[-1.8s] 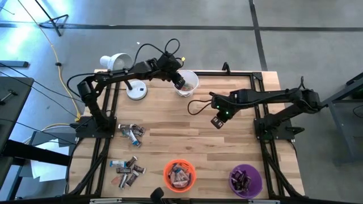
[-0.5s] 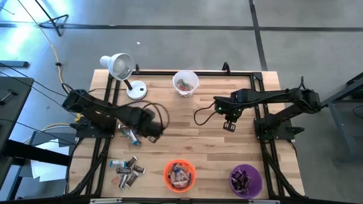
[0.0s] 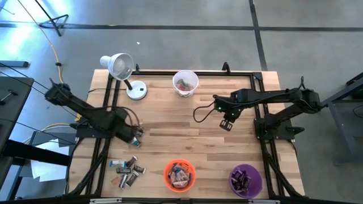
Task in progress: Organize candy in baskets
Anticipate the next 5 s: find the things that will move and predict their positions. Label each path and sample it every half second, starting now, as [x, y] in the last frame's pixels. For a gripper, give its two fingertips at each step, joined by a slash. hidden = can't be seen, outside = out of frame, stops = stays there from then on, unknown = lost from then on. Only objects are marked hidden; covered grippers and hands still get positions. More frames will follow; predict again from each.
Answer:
robot's left gripper: [120, 127]/[123, 129] [120, 127]/[123, 128] [121, 135]/[124, 135] [123, 136]/[127, 136] [121, 135]/[124, 134] [121, 134]/[124, 133] [124, 135]/[124, 135] [135, 134]/[135, 134] [150, 113]/[150, 113] [167, 84]/[167, 84] [181, 75]/[181, 75]
robot's right gripper: [228, 119]/[228, 119] [226, 119]/[226, 119] [226, 119]/[226, 119] [224, 119]/[224, 119] [224, 113]/[224, 113] [226, 108]/[226, 108] [227, 107]/[227, 107] [226, 107]/[226, 107] [226, 107]/[226, 107] [225, 107]/[225, 107] [224, 106]/[224, 106]

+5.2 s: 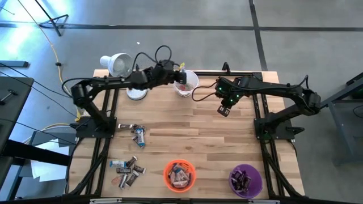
green wrapped candy: [183, 71] hidden hidden hidden hidden [189, 84] stops
robot's left gripper: [183, 74]/[183, 74] [184, 75]/[185, 75] [192, 89]/[194, 91] [190, 104]/[191, 106] [168, 115]/[169, 117] [151, 121]/[153, 123] [143, 127]/[146, 128] [137, 141]/[141, 141] [136, 140]/[139, 139] stops
robot's right gripper: [223, 106]/[223, 106] [224, 104]/[224, 104] [224, 104]/[224, 104] [224, 104]/[224, 104] [224, 104]/[224, 104] [224, 104]/[224, 104] [226, 108]/[226, 108] [231, 113]/[231, 113] stops

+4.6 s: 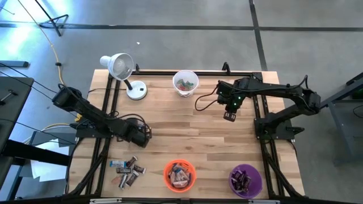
blue and silver candy bar: hidden hidden hidden hidden [159, 141] [176, 154] hidden hidden hidden hidden hidden
robot's left gripper: [137, 136]/[140, 136] [137, 137]/[140, 137] [138, 138]/[138, 138] [142, 139]/[142, 139] [156, 140]/[156, 140] [175, 151]/[175, 151] [185, 173]/[185, 173] [187, 167]/[188, 168] [187, 165]/[189, 165] [169, 154]/[170, 154] [138, 135]/[139, 136]

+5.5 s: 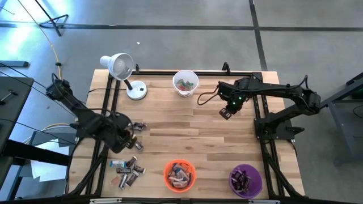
dark brown mini chocolate bar: [138, 146] [138, 146] [138, 146] hidden hidden hidden hidden hidden hidden [143, 156] [143, 157]
robot's left gripper: [129, 134]/[130, 135] [131, 145]/[133, 146] [132, 144]/[136, 144] [136, 147]/[140, 146] [131, 150]/[135, 149] [132, 148]/[135, 147] [132, 147]/[132, 147] [131, 146]/[131, 146] [132, 145]/[132, 145] [137, 138]/[137, 138] [139, 142]/[140, 142]

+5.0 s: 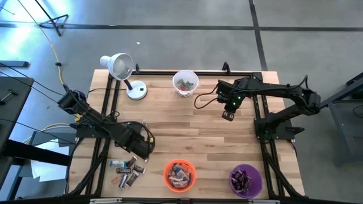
robot's left gripper: [139, 142]/[140, 142] [141, 156]/[145, 156] [141, 163]/[147, 162] [145, 158]/[151, 157] [138, 157]/[143, 160] [137, 145]/[136, 150] [142, 147]/[141, 153] [141, 149]/[140, 155] [144, 152]/[143, 158] [145, 153]/[144, 156] [144, 152]/[144, 152]

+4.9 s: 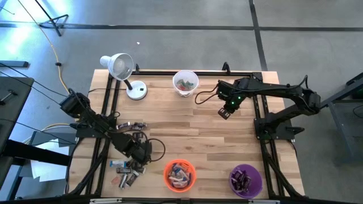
dark brown mini chocolate bar: hidden hidden [196, 122] [205, 140] [210, 149] [215, 134] [219, 107] [219, 94] stops
robot's left gripper: [143, 152]/[143, 153] [147, 140]/[147, 140] [195, 124]/[195, 124] [212, 147]/[212, 147] [207, 153]/[207, 153] [212, 139]/[212, 139] [219, 103]/[219, 103] [218, 97]/[218, 97] stops
robot's right gripper: [228, 112]/[228, 112] [229, 112]/[229, 112] [237, 115]/[237, 115] [240, 118]/[240, 118] [240, 126]/[240, 126] [234, 121]/[234, 121] [232, 113]/[232, 113] [229, 107]/[232, 101] [218, 105]/[222, 98] [217, 105]/[220, 98] [215, 104]/[218, 97]

